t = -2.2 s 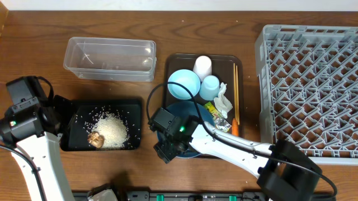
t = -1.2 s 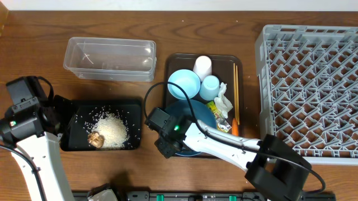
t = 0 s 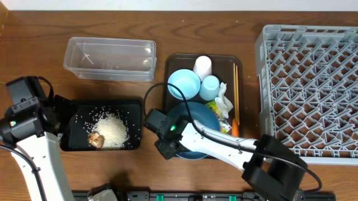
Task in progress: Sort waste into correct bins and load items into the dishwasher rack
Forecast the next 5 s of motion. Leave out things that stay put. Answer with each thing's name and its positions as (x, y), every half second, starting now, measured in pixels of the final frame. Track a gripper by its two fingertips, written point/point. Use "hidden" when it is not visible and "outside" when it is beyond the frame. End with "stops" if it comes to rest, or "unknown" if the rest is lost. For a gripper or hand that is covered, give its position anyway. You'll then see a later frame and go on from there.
large dark blue bowl: (192, 131) (187, 129) (184, 117) (193, 99) (266, 68) (329, 51) (323, 36) (312, 44) (312, 50) (320, 58) (323, 64)
robot's right gripper: (169, 147)/(169, 147) (163, 145)/(163, 145) (152, 137)/(152, 137) (178, 103)/(178, 103) (258, 67)/(258, 67) (328, 41)/(328, 41) (327, 32)/(327, 32) (318, 34)/(318, 34) (319, 35)/(319, 35) (334, 37)/(334, 38) outside

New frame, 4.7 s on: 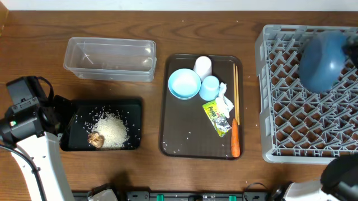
large dark blue bowl: (323, 61) (323, 66) (324, 70) stops
small light blue bowl: (184, 84) (184, 84) (184, 84) (184, 84) hidden (184, 84) hidden hidden (199, 77) (255, 59) (326, 64)
light blue cup: (210, 88) (210, 88) (210, 88) (210, 88) (210, 88) (210, 88) (213, 88) (217, 89) stops
robot's right gripper: (352, 51)/(353, 52) outside (290, 40)/(315, 55) (197, 62)/(223, 55) (162, 100)/(180, 84) (170, 100)/(181, 90) (175, 99)/(179, 96) (177, 97)/(177, 97) (173, 83)/(173, 83) (263, 58)/(263, 58) (333, 57)/(333, 57)

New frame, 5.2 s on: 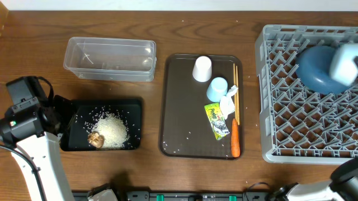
small light blue bowl: (345, 65) (357, 82) (357, 89) hidden (357, 83) (357, 87) (357, 95) (357, 99) (357, 99) hidden (357, 99)
robot's right gripper: outside outside outside outside outside outside outside outside (313, 51)/(330, 65) (242, 62)/(268, 67) (221, 89)/(243, 90)

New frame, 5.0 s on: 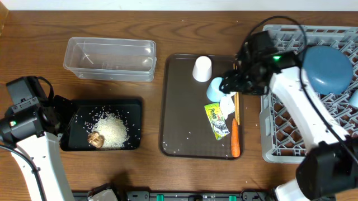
light blue cup: (217, 89) (217, 89) (217, 89) (217, 89) (217, 89) (217, 89) (217, 89) (220, 82) (226, 70) (290, 60) hidden
robot's right gripper: (221, 89)/(243, 90) (220, 97)/(242, 96) (216, 98)/(238, 97) (214, 94)/(238, 91) (205, 81)/(230, 77) (204, 89)/(227, 84) (211, 86)/(227, 83) (213, 86)/(226, 83) (219, 68)/(234, 66) (296, 56)/(313, 61) outside

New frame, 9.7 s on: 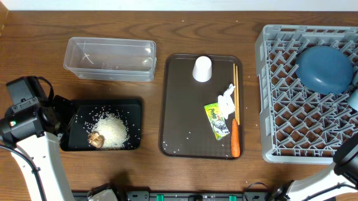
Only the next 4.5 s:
pinkish white cup: (202, 69) (202, 69) (202, 69) (202, 69) (202, 69) (202, 69) (202, 69) (203, 68) (217, 66) (280, 79)
robot's right gripper: outside outside (344, 25)/outside (218, 34)/(244, 29) (188, 57)/(211, 49) (189, 67)/(212, 58) (192, 70)/(211, 65) (196, 69)/(209, 66) (206, 62)/(221, 59) (281, 73)/(299, 77)

